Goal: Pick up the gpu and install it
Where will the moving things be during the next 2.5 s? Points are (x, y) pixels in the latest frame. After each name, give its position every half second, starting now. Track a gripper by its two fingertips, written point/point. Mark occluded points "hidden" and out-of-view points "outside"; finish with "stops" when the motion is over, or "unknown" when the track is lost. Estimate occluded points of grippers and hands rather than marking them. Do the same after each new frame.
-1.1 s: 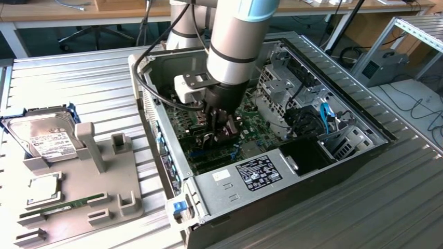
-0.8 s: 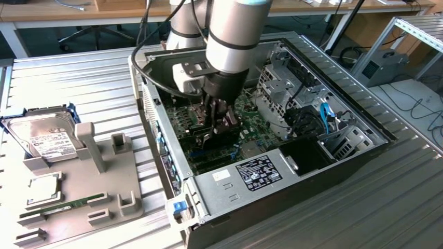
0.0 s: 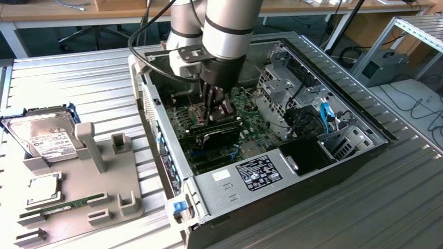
gripper: (208, 117)/(211, 124) (215, 119)/(215, 119) (222, 117)/(222, 118) stops

